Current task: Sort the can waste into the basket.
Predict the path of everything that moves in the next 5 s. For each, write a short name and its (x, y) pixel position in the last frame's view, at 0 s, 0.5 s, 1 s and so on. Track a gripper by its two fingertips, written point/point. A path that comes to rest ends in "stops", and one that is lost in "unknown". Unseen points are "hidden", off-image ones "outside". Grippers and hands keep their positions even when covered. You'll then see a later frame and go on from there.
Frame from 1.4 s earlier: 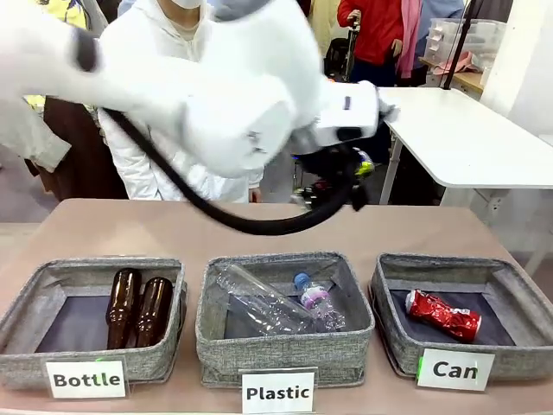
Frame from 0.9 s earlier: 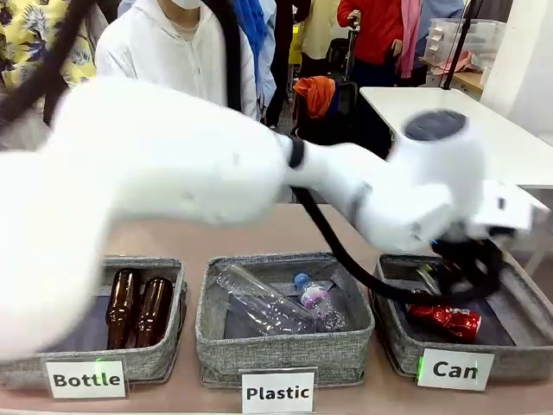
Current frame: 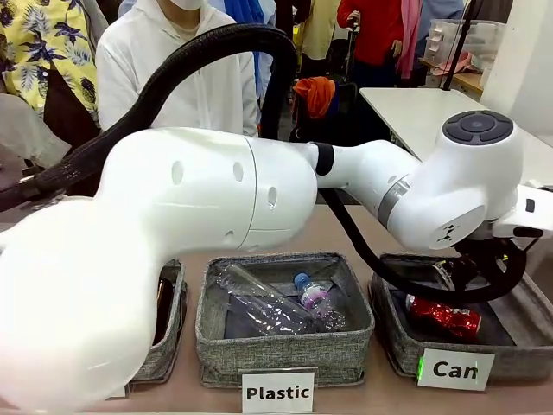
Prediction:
black and green can: (471, 270) (469, 271) (470, 280) stops
robot's left gripper: (490, 281)/(478, 268) (491, 279)/(469, 256) (500, 277)/(465, 242) (454, 229)/(418, 201) (315, 199)/(277, 186) (251, 214)/(212, 211) (251, 214)/(212, 211) (251, 214)/(212, 211) (217, 216)/(183, 224) (149, 163)/(147, 199) (129, 192)/(136, 232)
robot's right gripper: outside outside outside outside (496, 230)/(496, 182) (409, 221)/(407, 173) (404, 219)/(405, 170) stops

